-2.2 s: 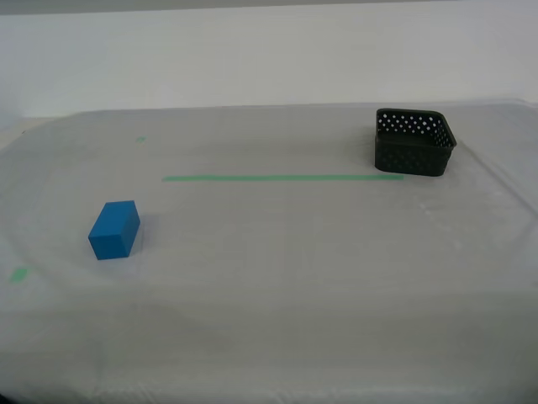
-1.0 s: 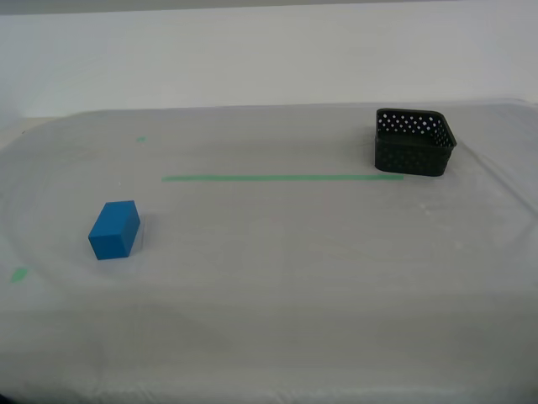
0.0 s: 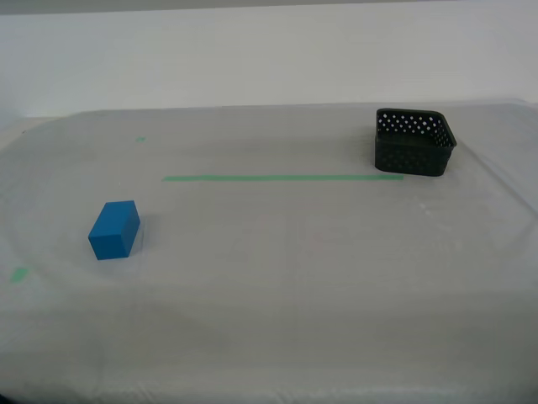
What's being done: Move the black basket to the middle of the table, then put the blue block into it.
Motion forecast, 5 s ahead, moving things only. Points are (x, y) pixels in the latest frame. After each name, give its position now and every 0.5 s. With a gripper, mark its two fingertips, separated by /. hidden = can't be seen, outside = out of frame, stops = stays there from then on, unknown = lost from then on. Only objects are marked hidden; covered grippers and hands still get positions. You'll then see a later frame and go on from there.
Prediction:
right gripper: outside outside outside outside (506, 31)/(510, 32) (495, 37)/(500, 38) (475, 62)/(479, 63) (472, 57)/(476, 58) (474, 49)/(483, 49) (464, 47)/(497, 51) (454, 44)/(505, 51)

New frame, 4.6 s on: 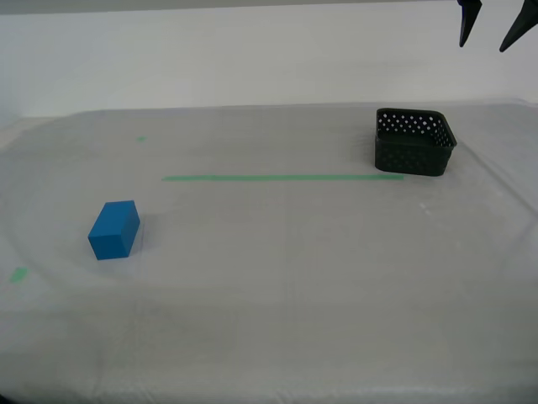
right gripper: (461, 46)/(501, 51) (452, 44)/(506, 51) (448, 48)/(500, 54) (444, 53)/(494, 60) (439, 82)/(488, 89) (434, 110)/(482, 118) (428, 132)/(473, 139) (426, 133)/(470, 140) (426, 133)/(469, 140) (427, 140)/(470, 147) (429, 144)/(469, 150)

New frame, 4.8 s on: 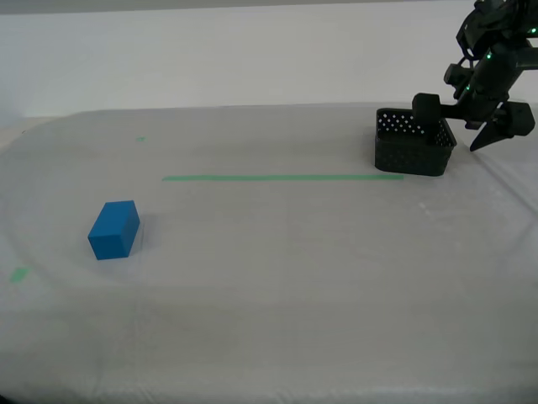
black perforated basket: (414, 142) (414, 142) (414, 142) (414, 142) (415, 143) (421, 119) (422, 85) (385, 72) (316, 77) (271, 88) (276, 116)
right gripper: (427, 144)/(471, 151) (431, 145)/(466, 150) (435, 145)/(462, 150) (441, 146)/(455, 149) (445, 146)/(449, 147) (450, 120)/(454, 121) (456, 84)/(460, 85) (421, 72)/(426, 73) (353, 79)/(357, 80) (316, 89)/(320, 90) (318, 116)/(322, 116)

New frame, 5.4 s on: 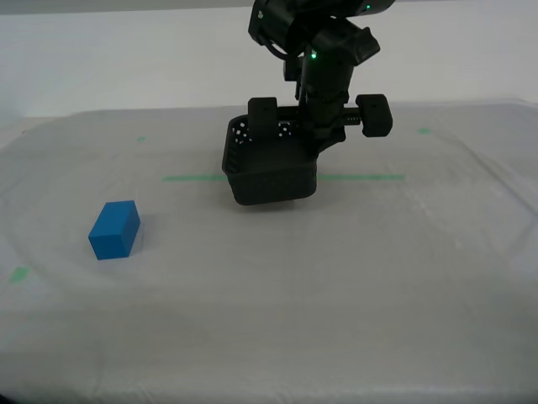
black perforated basket: (270, 158) (281, 157) (281, 154) (286, 163) (292, 173) stops
right gripper: (309, 158)/(314, 158) (318, 159)/(323, 159) (318, 157)/(322, 157) (316, 163)/(334, 165) (314, 170)/(346, 173) (306, 167)/(353, 170) (303, 154)/(353, 157) (309, 98)/(363, 100) (362, 62)/(419, 58) (419, 49)/(479, 44) (457, 52)/(519, 45)

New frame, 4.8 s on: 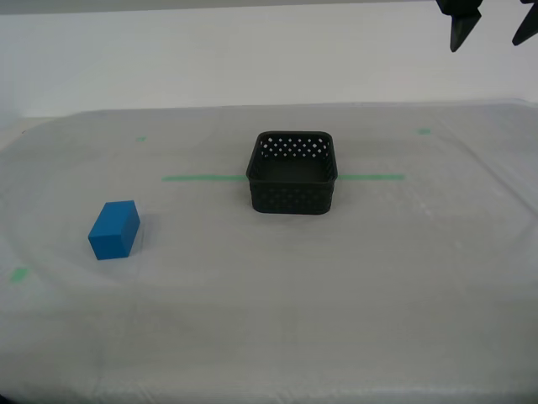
right gripper: (453, 51)/(514, 45) (464, 52)/(526, 46) (464, 52)/(526, 46) (464, 52)/(526, 46) (463, 51)/(526, 46) (461, 48)/(524, 43) stops

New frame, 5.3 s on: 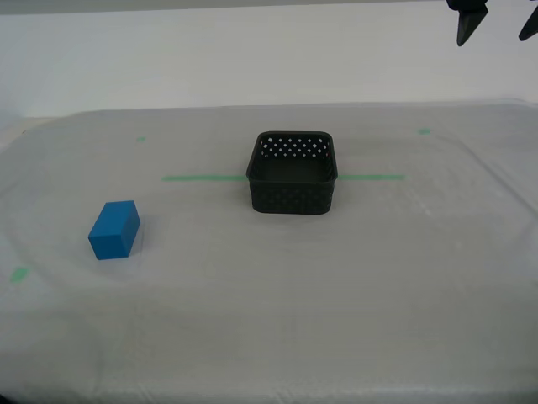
left gripper: outside outside outside (0, 105)/(26, 98) (15, 122)/(49, 115) (37, 149)/(85, 141) (60, 175)/(121, 168) (74, 201)/(139, 192) (81, 220)/(144, 210) (84, 218)/(146, 208) (91, 222)/(150, 213)

